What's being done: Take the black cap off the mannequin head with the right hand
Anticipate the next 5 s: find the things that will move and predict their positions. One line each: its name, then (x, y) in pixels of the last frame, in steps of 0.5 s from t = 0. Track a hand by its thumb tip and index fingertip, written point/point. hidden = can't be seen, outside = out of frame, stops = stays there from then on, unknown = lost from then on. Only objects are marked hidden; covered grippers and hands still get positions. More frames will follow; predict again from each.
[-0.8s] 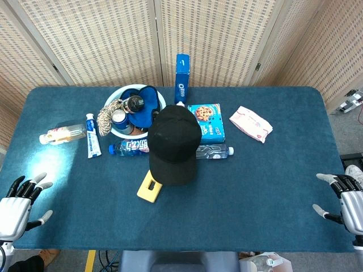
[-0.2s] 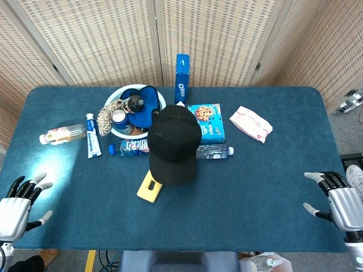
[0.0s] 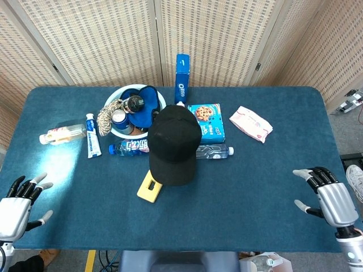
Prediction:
black cap: (174, 144) (174, 144) (174, 144) (174, 144) (174, 144) (174, 144) (174, 143) (175, 142) (175, 140) (174, 137) (175, 131)
right robot hand: (295, 201)/(293, 172) (255, 195)/(245, 169) (229, 192)/(214, 167) (210, 189)/(191, 168) (197, 187)/(176, 168) (187, 186)/(166, 168) (181, 183)/(165, 170) (178, 181)/(170, 171) (178, 177)/(172, 168) (178, 173)/(173, 163) (180, 164)/(174, 154)

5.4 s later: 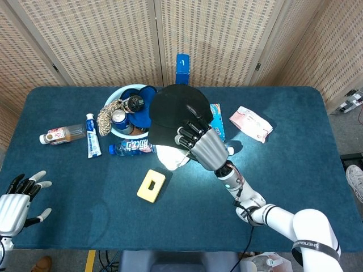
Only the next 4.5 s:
black cap: (179, 117) (192, 103) (242, 112) (259, 130) (254, 139) (256, 136) (258, 137) (258, 140) stops
right robot hand: (182, 151)/(176, 139) (192, 142)/(190, 131) (237, 150)/(237, 141) (250, 160)/(251, 152) (246, 165)/(247, 157) (249, 163)/(249, 153) (251, 165)/(248, 146) (251, 172)/(244, 143) (258, 176)/(254, 152) (271, 177)/(270, 163)

